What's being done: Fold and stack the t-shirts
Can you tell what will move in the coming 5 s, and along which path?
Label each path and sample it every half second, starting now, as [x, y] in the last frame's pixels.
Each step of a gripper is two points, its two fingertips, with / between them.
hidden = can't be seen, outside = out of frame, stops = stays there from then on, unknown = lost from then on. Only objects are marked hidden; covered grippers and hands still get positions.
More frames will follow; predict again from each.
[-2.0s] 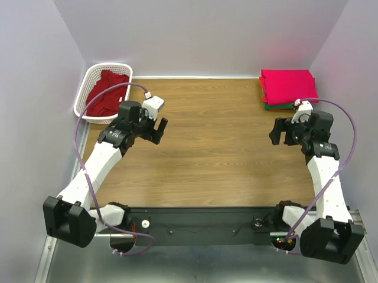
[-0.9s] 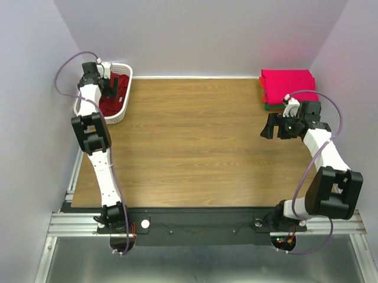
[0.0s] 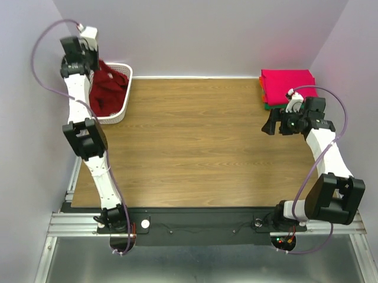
dark red t-shirt: [108, 90] [141, 56] [213, 109] [204, 144] [203, 144] [203, 144] [203, 144] [196, 136] [193, 134] [191, 133] [190, 134]
left gripper: [97, 68]/[95, 68] [142, 25]/[139, 26] [167, 39]/[163, 41] [163, 110]/[154, 112] [185, 135]/[176, 139] [220, 160]/[207, 166] [221, 163]/[215, 166] [203, 139]/[200, 140] [197, 134]/[194, 135] [196, 127]/[193, 127] [195, 127]/[192, 127]
right gripper: [266, 133]/[283, 134] [266, 135]/[283, 136] [267, 137]/[284, 138] [265, 147]/[282, 146] [252, 163]/[264, 161] [252, 168]/[262, 164] [254, 169]/[259, 166] [263, 159]/[266, 157] [248, 151]/[255, 149] [225, 158]/[234, 157] [218, 156]/[225, 156]

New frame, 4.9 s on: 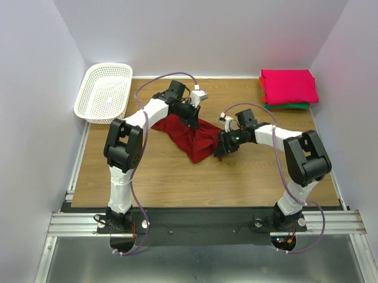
dark red t-shirt: [190, 133] [190, 135] [190, 136] [196, 127] [207, 100] [210, 78] [221, 79] [196, 109] [211, 156] [207, 176] [199, 164]
left gripper: [197, 127]/[195, 127] [189, 127]/[186, 127] [180, 122]/[176, 122] [160, 92]/[157, 93] [125, 58]/[123, 61] [105, 39]/[103, 42] [90, 37]/[88, 40] outside [93, 97]/[92, 101] [129, 122]/[127, 126] [136, 101]/[133, 104]
right gripper: [215, 156]/[222, 156] [228, 156]/[233, 155] [241, 153]/[244, 153] [259, 137]/[263, 137] [287, 92]/[290, 96] [314, 49]/[316, 53] [335, 41]/[337, 45] outside [297, 100]/[300, 103] [263, 118]/[266, 120] [249, 113]/[253, 117]

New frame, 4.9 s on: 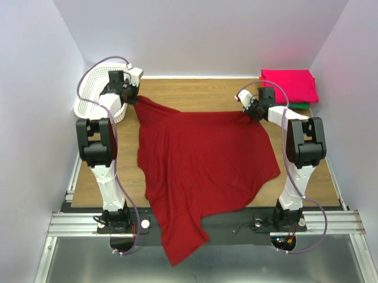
dark red t-shirt: [200, 165] [194, 157] [193, 155] [193, 155] [193, 155] [195, 156] [198, 157] [198, 158] [199, 161] [200, 167] [200, 167]
left gripper: [136, 101]/[133, 103] [136, 102]/[130, 107] [138, 134]/[131, 138] [140, 152]/[133, 156] [138, 152]/[132, 155] [137, 152]/[131, 156] [141, 151]/[134, 155] [151, 144]/[143, 148] [146, 159]/[140, 161] [143, 153]/[136, 155] [148, 123]/[140, 126]
right gripper: [248, 114]/[252, 117] [252, 105]/[262, 116] [260, 133]/[270, 136] [262, 157]/[270, 153] [269, 160]/[275, 158] [278, 166]/[284, 163] [276, 168]/[288, 162] [261, 144]/[271, 140] [260, 159]/[268, 155] [262, 148]/[269, 145] [261, 117]/[270, 116]

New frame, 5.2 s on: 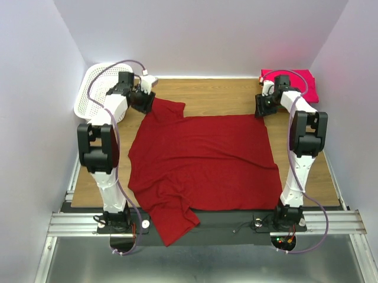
dark red t-shirt: [200, 167] [200, 166] [200, 166] [200, 166] [200, 166] [200, 165] [200, 165] [200, 158] [201, 162] [201, 174] [201, 175]
left gripper: [151, 110]/[144, 114] [154, 104]/[147, 105] [155, 101]/[148, 102] [155, 101]/[148, 102] [155, 101]/[148, 102] [155, 101]/[149, 102] [154, 98]/[151, 99] [149, 87]/[147, 89] [145, 108]/[142, 110] [142, 150]/[139, 153] [147, 170]/[143, 171]
right gripper: [256, 117]/[265, 116] [256, 114]/[265, 113] [255, 114]/[264, 113] [256, 113]/[265, 112] [260, 109]/[267, 109] [260, 112]/[266, 111] [260, 112]/[263, 112] [263, 100]/[266, 101] [268, 106]/[271, 108] [270, 125]/[273, 126] [268, 137]/[272, 137]

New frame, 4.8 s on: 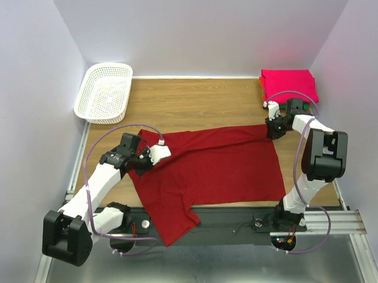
dark red t-shirt: [201, 175] [201, 175] [201, 175] [201, 175] [201, 175] [201, 175] [200, 172] [198, 166] [197, 162] stops
left gripper: [142, 174]/[139, 175] [156, 162]/[150, 163] [169, 150]/[161, 150] [174, 148]/[166, 148] [177, 161]/[170, 161] [156, 148]/[148, 150] [138, 133]/[132, 135] [135, 129]/[131, 130] [140, 141]/[133, 143] [148, 161]/[140, 161] [152, 165]/[145, 163]
right gripper: [269, 137]/[273, 139] [264, 135]/[270, 135] [259, 133]/[267, 132] [258, 133]/[266, 131] [260, 130]/[267, 128] [260, 128]/[267, 126] [260, 127]/[266, 125] [258, 124]/[265, 122] [235, 127]/[245, 124] [203, 142]/[213, 138] [191, 153]/[200, 149]

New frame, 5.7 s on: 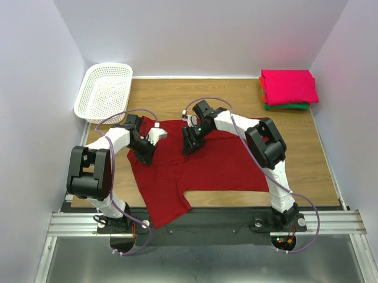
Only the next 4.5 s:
dark red t-shirt: [197, 162] [197, 163] [197, 163] [197, 163] [197, 163] [196, 163] [196, 162] [196, 162] [193, 145] [193, 142]
left gripper: [151, 164]/[147, 163] [151, 165]/[147, 165] [150, 167]/[147, 167] [151, 149]/[145, 149] [151, 137]/[143, 137] [148, 135]/[140, 135] [145, 133]/[137, 132] [146, 131]/[139, 131] [144, 114]/[137, 113] [142, 111]/[134, 113]
right gripper: [184, 154]/[193, 151] [185, 154]/[191, 152] [187, 155]/[189, 153] [227, 135]/[235, 133] [257, 126]/[266, 123] [263, 134]/[270, 130] [262, 132]/[269, 129] [258, 125]/[265, 122] [254, 112]/[262, 111] [249, 106]/[262, 103]

